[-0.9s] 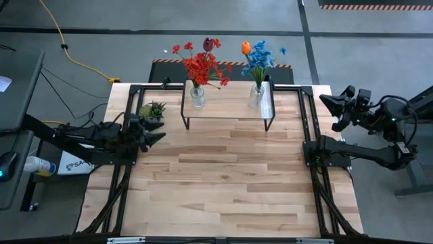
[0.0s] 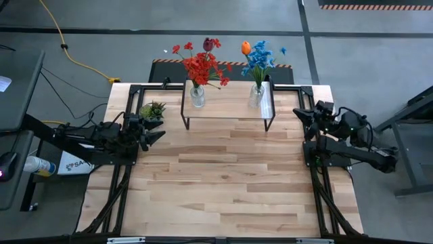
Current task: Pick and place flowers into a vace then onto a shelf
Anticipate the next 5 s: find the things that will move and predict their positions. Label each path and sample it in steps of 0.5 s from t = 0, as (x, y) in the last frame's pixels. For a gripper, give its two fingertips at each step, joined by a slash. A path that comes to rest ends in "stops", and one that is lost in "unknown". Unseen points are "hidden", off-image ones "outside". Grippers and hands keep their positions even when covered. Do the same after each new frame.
robot's left gripper: (163, 122)/(165, 132) (162, 120)/(165, 130) (162, 120)/(165, 130) (164, 122)/(168, 133) (165, 122)/(169, 133) (167, 124)/(171, 138) (170, 127)/(173, 141) stops
robot's right gripper: (292, 109)/(292, 109) (293, 108)/(293, 108) (278, 114)/(278, 114) (278, 115)/(278, 115) (276, 117)/(276, 116) (275, 119)/(275, 119) stops

